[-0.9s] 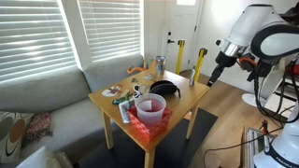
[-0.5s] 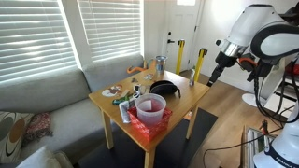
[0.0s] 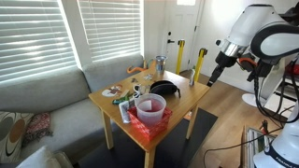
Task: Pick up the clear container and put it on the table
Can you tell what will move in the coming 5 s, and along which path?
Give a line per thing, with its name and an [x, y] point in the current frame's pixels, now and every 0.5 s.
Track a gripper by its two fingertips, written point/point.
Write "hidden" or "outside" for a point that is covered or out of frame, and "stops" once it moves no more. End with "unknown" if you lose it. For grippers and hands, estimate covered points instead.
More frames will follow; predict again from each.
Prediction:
clear plastic container: [150, 109] [150, 109] [150, 109] [150, 109] [150, 109] [150, 109] [150, 109] [150, 109] [150, 109] [151, 109] [157, 93]
gripper: [213, 78]/[209, 85] [213, 78]/[209, 85] [213, 78]/[209, 85] [213, 78]/[209, 85] [206, 71]/[203, 78] [192, 64]/[193, 73] [189, 65]/[188, 74] [169, 74]/[166, 85] [155, 87]/[151, 95] [156, 94]/[155, 97] [152, 91]/[152, 91]

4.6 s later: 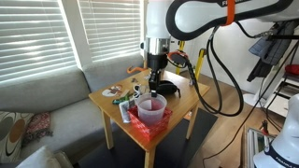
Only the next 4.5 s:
clear plastic container: [151, 109] [159, 90] [166, 70] [170, 55] [163, 56] [156, 58] [150, 59] [149, 64] [147, 68] [147, 70]
gripper: [155, 94]/[154, 96] [152, 86]/[151, 87] [166, 46]/[166, 46] [183, 44]/[183, 44] [183, 42]/[183, 42] [171, 49]/[170, 49] [159, 53]/[158, 53] [156, 58]/[156, 58] [156, 62]/[153, 62] [161, 45]/[153, 44]

